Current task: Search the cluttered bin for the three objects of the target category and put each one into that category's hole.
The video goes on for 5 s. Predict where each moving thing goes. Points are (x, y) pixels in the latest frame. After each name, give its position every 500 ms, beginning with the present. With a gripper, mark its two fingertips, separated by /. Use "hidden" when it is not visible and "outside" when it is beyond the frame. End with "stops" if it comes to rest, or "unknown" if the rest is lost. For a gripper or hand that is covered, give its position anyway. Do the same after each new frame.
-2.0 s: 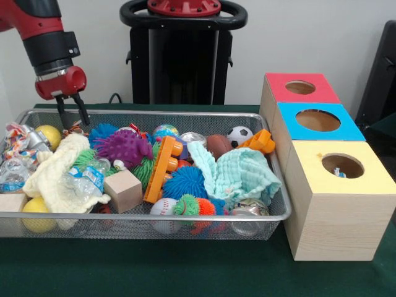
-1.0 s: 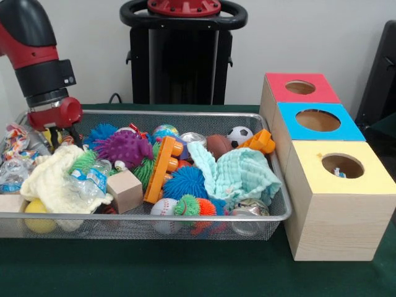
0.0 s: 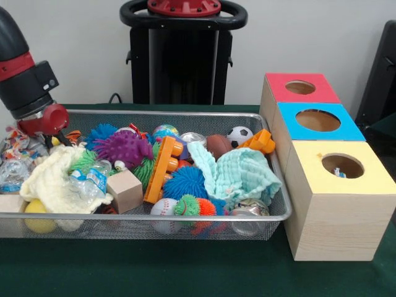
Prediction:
robot gripper: (54, 156)/(74, 150) (51, 155)/(72, 150) (41, 151)/(62, 147) (17, 142)/(40, 143) (8, 148)/(33, 150) (18, 164)/(45, 165) (33, 165)/(59, 165) (14, 152)/(36, 154) (14, 140)/(35, 142) (34, 137)/(56, 138) (42, 138)/(63, 139)

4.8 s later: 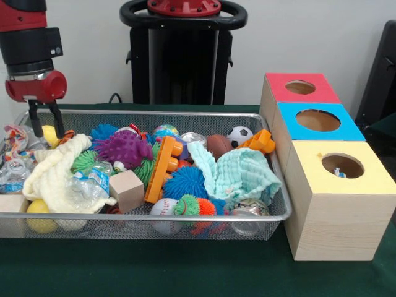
pale yellow cloth: (61, 178) (61, 178) (61, 178) (61, 178) (61, 179) (61, 181) (62, 185) (62, 185) (62, 185) (67, 189) (74, 188)
multicolored patterned cloth: (17, 143) (17, 143) (17, 143) (17, 143) (18, 142) (18, 147) (17, 156) (17, 158) (17, 158) (17, 165) (20, 172)
crushed plastic bottle: (90, 183) (90, 183) (90, 183) (90, 183) (90, 183) (91, 183) (93, 185) (93, 185) (93, 185) (99, 185) (101, 184)
crushed plastic bottle: (14, 175) (14, 175) (14, 175) (14, 175) (12, 175) (12, 176) (11, 176) (11, 176) (11, 176) (9, 178) (8, 182)
yellow smiley ball: (43, 216) (43, 216) (43, 216) (43, 216) (43, 216) (43, 216) (46, 218) (46, 218) (46, 218) (48, 218) (50, 219)
wooden cube: (126, 191) (126, 191) (126, 191) (126, 191) (126, 191) (127, 191) (129, 192) (129, 192) (129, 192) (132, 191) (134, 191)
robot gripper: (39, 137)/(61, 138) (46, 140)/(66, 141) (49, 142)/(68, 143) (49, 145)/(68, 145) (50, 151)/(65, 150) (48, 153)/(64, 152) (39, 160)/(64, 158) (38, 161)/(66, 159) (38, 161)/(66, 159) (38, 173)/(70, 162) (48, 175)/(78, 161)

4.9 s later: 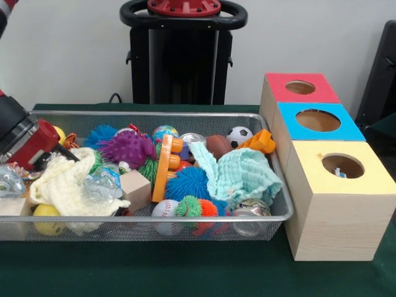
pale yellow cloth: (74, 188) (74, 188) (75, 188) (89, 192) (111, 199) (112, 200) (110, 193) (105, 189) (97, 192) (90, 195) (90, 195)
multicolored patterned cloth: (20, 172) (20, 172) (22, 173) (29, 176) (37, 191) (38, 191) (33, 180) (34, 173) (38, 171) (35, 165) (38, 166)
crushed plastic bottle: (101, 184) (101, 184) (103, 184) (120, 183) (144, 179) (144, 179) (151, 178) (156, 178) stops
crushed plastic bottle: (8, 182) (8, 183) (7, 182) (6, 181) (5, 181) (5, 180) (4, 178) (4, 177) (6, 176) (15, 161) (14, 163)
yellow smiley ball: (50, 219) (50, 219) (50, 219) (58, 218) (65, 219) (66, 219) (58, 206) (57, 205) (60, 216) stops
wooden cube: (134, 191) (134, 191) (135, 190) (141, 187) (147, 185) (147, 185) (145, 185) stops
white baseball: (168, 217) (168, 217) (168, 217) (169, 217) (184, 216) (184, 216) (182, 216) stops
robot gripper: (48, 175)/(78, 161) (47, 175)/(78, 160) (51, 176)/(81, 162) (66, 184)/(95, 169) (82, 207)/(111, 191) (81, 210)/(112, 196) (71, 192)/(105, 179) (55, 177)/(91, 166) (29, 175)/(64, 167) (11, 181)/(43, 177) (19, 186)/(52, 179)

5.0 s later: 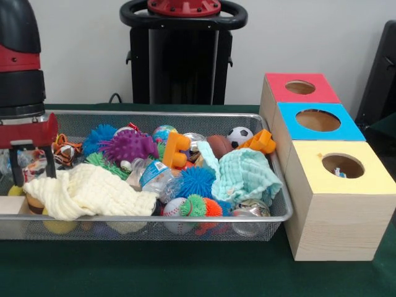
pale yellow cloth: (90, 195) (91, 194) (88, 194) (83, 194) (87, 194) (101, 191) (113, 185) (120, 177) (139, 169) (154, 166) (132, 170)
multicolored patterned cloth: (38, 166) (40, 166) (38, 165) (33, 163) (44, 163) (68, 157) (87, 145) (97, 132) (130, 118) (156, 112) (131, 119)
robot gripper: (19, 186)/(52, 179) (26, 184)/(55, 180) (28, 182)/(50, 181) (27, 180)/(38, 183) (39, 179)/(51, 182) (68, 172)/(81, 176) (88, 160)/(103, 163) (99, 148)/(113, 152) (132, 135)/(145, 141) (155, 129)/(169, 136) (123, 134)/(136, 141)

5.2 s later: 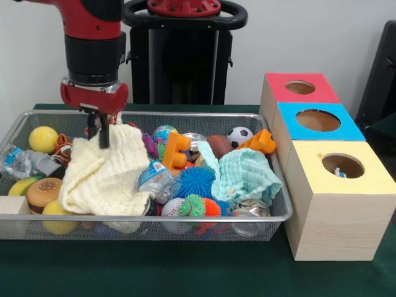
multicolored patterned cloth: (106, 124) (97, 126) (95, 126) (90, 127) stops
robot gripper: (92, 140)/(105, 148) (93, 144)/(120, 154) (103, 144)/(131, 153) (79, 126)/(106, 132) (40, 95)/(64, 101) (71, 99)/(98, 103) (81, 104)/(106, 107) (86, 109)/(109, 111) (95, 113)/(119, 116) (100, 117)/(124, 120) (94, 120)/(117, 124)

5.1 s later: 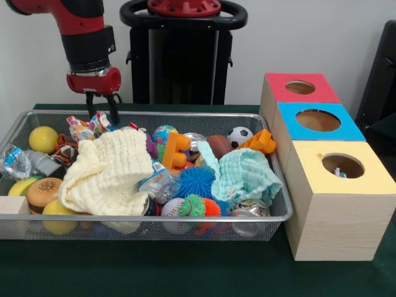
multicolored patterned cloth: (90, 127) (90, 128) (92, 128) (85, 131) (75, 141) (70, 152) (74, 152) (71, 153) stops
robot gripper: (93, 120)/(116, 124) (95, 125)/(121, 131) (96, 127)/(123, 132) (86, 128)/(113, 134) (74, 132)/(96, 137) (74, 136)/(82, 138) (81, 137)/(89, 139) (88, 137)/(97, 138) (95, 136)/(104, 137) (80, 140)/(89, 142) (59, 145)/(66, 147)

